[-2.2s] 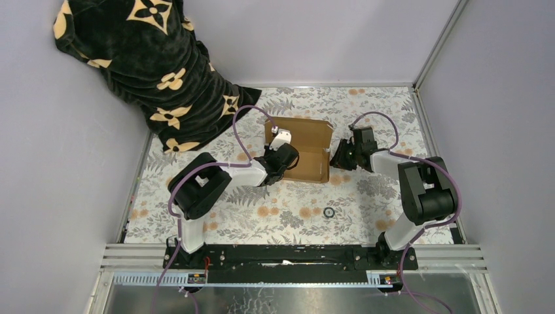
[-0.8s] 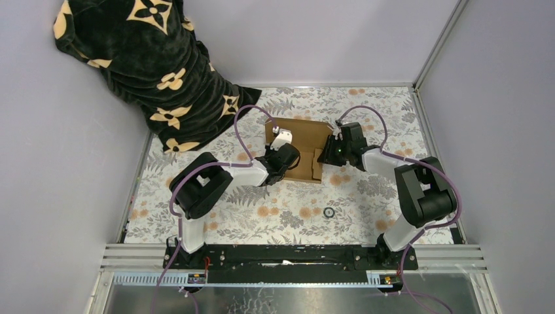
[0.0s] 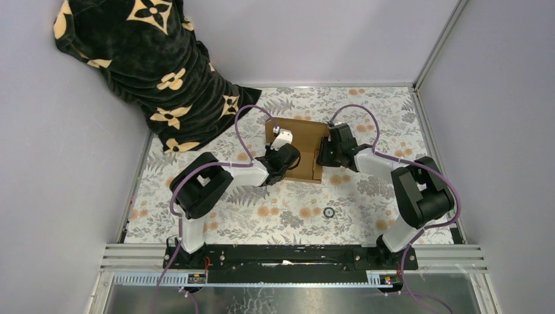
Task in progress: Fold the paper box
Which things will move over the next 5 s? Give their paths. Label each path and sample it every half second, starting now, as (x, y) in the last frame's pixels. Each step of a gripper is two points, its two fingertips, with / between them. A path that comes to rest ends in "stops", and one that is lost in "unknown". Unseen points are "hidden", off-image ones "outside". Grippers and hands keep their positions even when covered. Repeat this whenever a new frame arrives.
brown cardboard box: (297, 150) (295, 149) (291, 147) (288, 145) (287, 143) (286, 144) (285, 147) (283, 149) (283, 149) (283, 149) (296, 152)
robot's right gripper: (317, 162)/(324, 162) (320, 161)/(324, 161) (320, 155)/(322, 155) (321, 151)/(323, 151) (320, 149)/(322, 149) (317, 150)/(319, 150) (315, 156)/(321, 156) (315, 162)/(320, 162) (314, 160)/(323, 159) (309, 158)/(321, 157) (309, 159)/(324, 157)

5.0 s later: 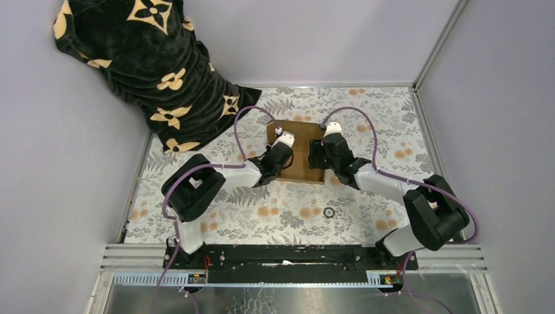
robot's left gripper: (272, 161)/(276, 163) (271, 161)/(276, 163) (271, 162)/(276, 163) (271, 162)/(275, 164) (270, 162)/(275, 164) (271, 162)/(276, 164) (268, 153)/(281, 157) (261, 146)/(277, 151) (249, 149)/(272, 153) (248, 160)/(271, 162) (247, 162)/(270, 164)
robot's right gripper: (309, 158)/(323, 156) (316, 161)/(329, 159) (322, 168)/(332, 168) (324, 170)/(332, 169) (324, 167)/(327, 166) (327, 165)/(328, 165) (317, 157)/(333, 156) (318, 157)/(337, 155) (323, 197)/(343, 196) (320, 211)/(338, 209) (322, 212)/(338, 210)

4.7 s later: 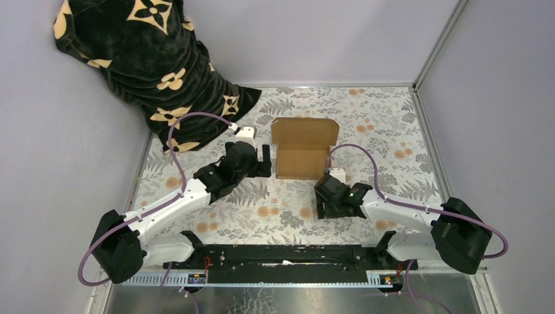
robot's right gripper: (321, 213)/(339, 211) (322, 210)/(337, 209) (319, 210)/(333, 208) (319, 210)/(332, 209) (317, 212)/(330, 211) (317, 213)/(329, 212) (316, 214)/(329, 213) (315, 216)/(327, 215) (315, 216)/(326, 215) (306, 212)/(317, 211) (302, 198)/(312, 196)

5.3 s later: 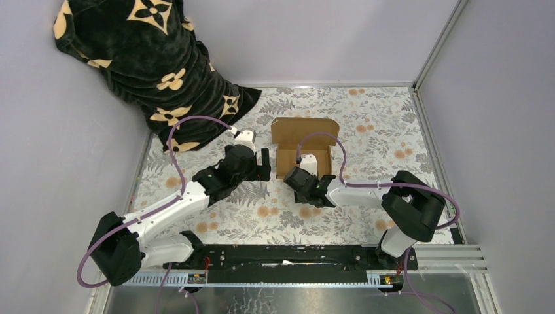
robot's left gripper: (247, 165)/(270, 167) (248, 165)/(270, 167) (248, 165)/(270, 167) (248, 165)/(270, 167) (248, 165)/(270, 167) (247, 165)/(270, 168) (246, 165)/(269, 167) (244, 145)/(267, 147) (250, 126)/(263, 127) (252, 115)/(267, 120) (256, 115)/(269, 122)
robot's right gripper: (300, 195)/(310, 193) (304, 197)/(314, 196) (309, 199)/(320, 197) (303, 187)/(313, 185) (302, 161)/(312, 160) (294, 157)/(311, 154) (298, 158)/(319, 153) (301, 155)/(323, 147) (337, 122)/(351, 120) (336, 124)/(345, 120) (335, 125)/(342, 121)

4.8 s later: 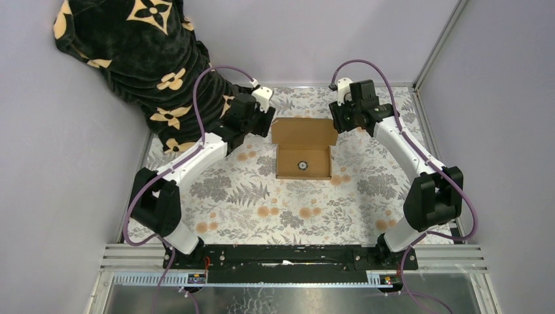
robot's left gripper: (254, 116)/(268, 123) (257, 113)/(271, 121) (262, 119)/(273, 126) (268, 116)/(274, 121) (270, 118)/(274, 121) (272, 117)/(275, 119) (272, 118)/(275, 120) (272, 118)/(274, 120) (273, 119)/(274, 120) (274, 116)/(276, 117) (276, 116)/(277, 116)

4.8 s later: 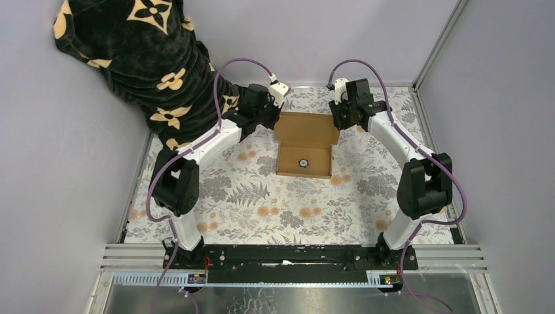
brown cardboard box: (306, 145) (306, 144) (306, 143) (309, 138) (307, 141) (304, 145) (301, 150) stops
small dark ring: (304, 162) (304, 162) (303, 162) hidden hidden hidden (297, 153) stops
robot's left gripper: (275, 115)/(277, 116) (277, 115)/(277, 115) (278, 114)/(278, 114) (280, 116)/(280, 116) (278, 127)/(278, 127) (273, 125)/(273, 125) (272, 128)/(272, 128) (272, 129)/(272, 129) (270, 128)/(270, 129) (268, 125)/(268, 126) (267, 124)/(268, 124)
robot's right gripper: (336, 124)/(340, 122) (337, 124)/(339, 123) (337, 124)/(339, 123) (337, 125)/(339, 124) (336, 128)/(338, 128) (332, 127)/(333, 127) (329, 129)/(330, 129) (326, 132)/(329, 130) (325, 134)/(328, 132) (329, 132)/(333, 130) (330, 132)/(334, 130)

